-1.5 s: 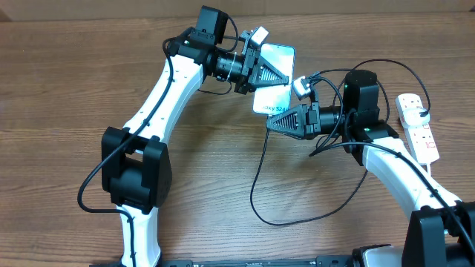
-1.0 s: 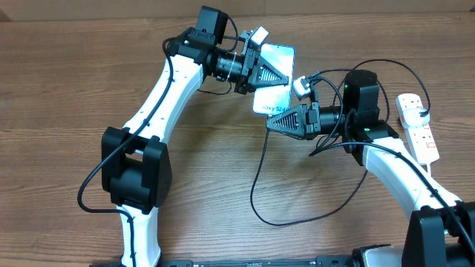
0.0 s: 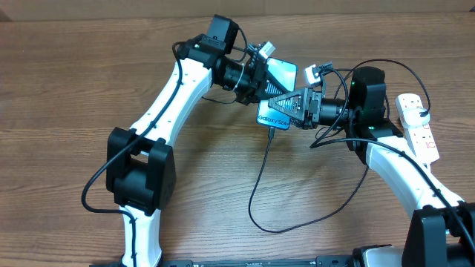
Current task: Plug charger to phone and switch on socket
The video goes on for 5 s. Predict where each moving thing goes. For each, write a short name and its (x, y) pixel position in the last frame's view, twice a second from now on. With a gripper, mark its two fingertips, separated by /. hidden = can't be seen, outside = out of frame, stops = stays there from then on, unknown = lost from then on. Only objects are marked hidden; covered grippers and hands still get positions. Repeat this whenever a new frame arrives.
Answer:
blue-screen Galaxy smartphone: (277, 93) (275, 97) (273, 101) (270, 105) (268, 109) (265, 114) (259, 115) (251, 113) (246, 116) (246, 124) (245, 130)
black charger cable: (338, 137) (337, 138) (336, 139) (335, 140) (334, 141) (333, 141) (332, 142) (332, 142) (334, 143) stops
robot's left gripper: (286, 95)/(286, 95) (284, 96)/(284, 96) (285, 99)/(285, 99) (281, 110)/(281, 110) (278, 114)/(278, 114) (274, 120)/(274, 120) (271, 121)/(271, 121) (254, 116)/(254, 116) (247, 118)/(247, 118) (246, 125)/(246, 125) (246, 129)/(246, 129)
robot's right gripper: (271, 104)/(275, 110) (288, 101)/(294, 110) (291, 111)/(299, 121) (293, 116)/(309, 127) (294, 117)/(312, 128) (295, 119)/(313, 129) (296, 121)/(314, 131) (299, 124)/(320, 135) (305, 124)/(330, 136) stops

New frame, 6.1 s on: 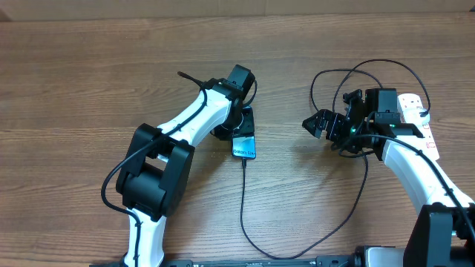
robot's left gripper: (234, 136)/(249, 134) (232, 139)/(248, 137) (230, 142)/(248, 139) (223, 141)/(242, 138) (187, 107)/(219, 95) (183, 106)/(214, 93) stops
robot's right gripper: (306, 124)/(331, 136) (306, 124)/(331, 136) (306, 124)/(331, 136) (306, 124)/(331, 136) (305, 123)/(329, 134) (309, 117)/(311, 118) (348, 88)/(348, 88) (415, 93)/(419, 97) (449, 92)/outside (447, 106)/(472, 139) (447, 110)/(472, 142)

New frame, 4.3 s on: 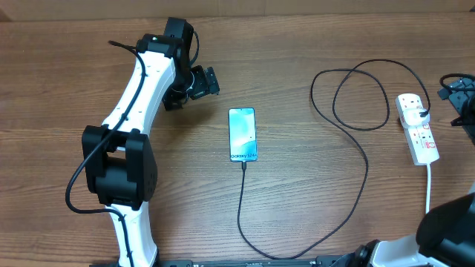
robot's right gripper: (448, 101)/(474, 135) (446, 111)/(471, 143) (445, 111)/(469, 143) (445, 123)/(466, 156) (451, 126)/(467, 160) (445, 128)/(464, 160) (438, 127)/(460, 157) (432, 129)/(454, 157) (432, 130)/(454, 158) (430, 126)/(452, 154) (429, 127)/(452, 155)

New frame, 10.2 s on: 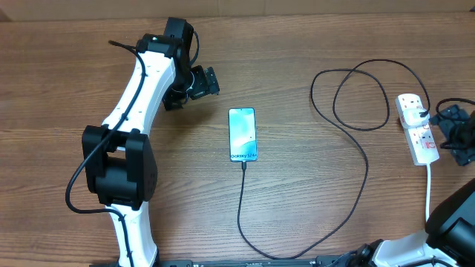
robot's left gripper: (183, 106)/(214, 93) (183, 106)/(214, 93) (183, 106)/(214, 93) (183, 106)/(214, 93) (183, 106)/(214, 93) (183, 106)/(214, 93) (184, 105)/(216, 92) (195, 86)/(232, 76) (190, 81)/(224, 72) (178, 81)/(218, 71) (188, 92)/(224, 83)
robot's right gripper: (435, 123)/(454, 151) (409, 123)/(418, 132) (372, 114)/(372, 114) (340, 108)/(374, 116) stops

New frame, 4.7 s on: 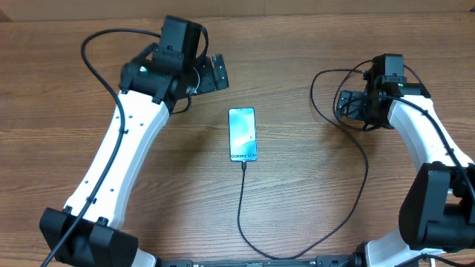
robot's left gripper: (182, 84)/(220, 74) (192, 95)/(227, 87) (193, 106)/(226, 99) (185, 126)/(216, 120) (171, 137)/(201, 130) (164, 148)/(193, 141) (162, 154)/(191, 150) (162, 155)/(191, 151) (156, 171)/(186, 165) (147, 159)/(182, 160) (143, 156)/(181, 159)

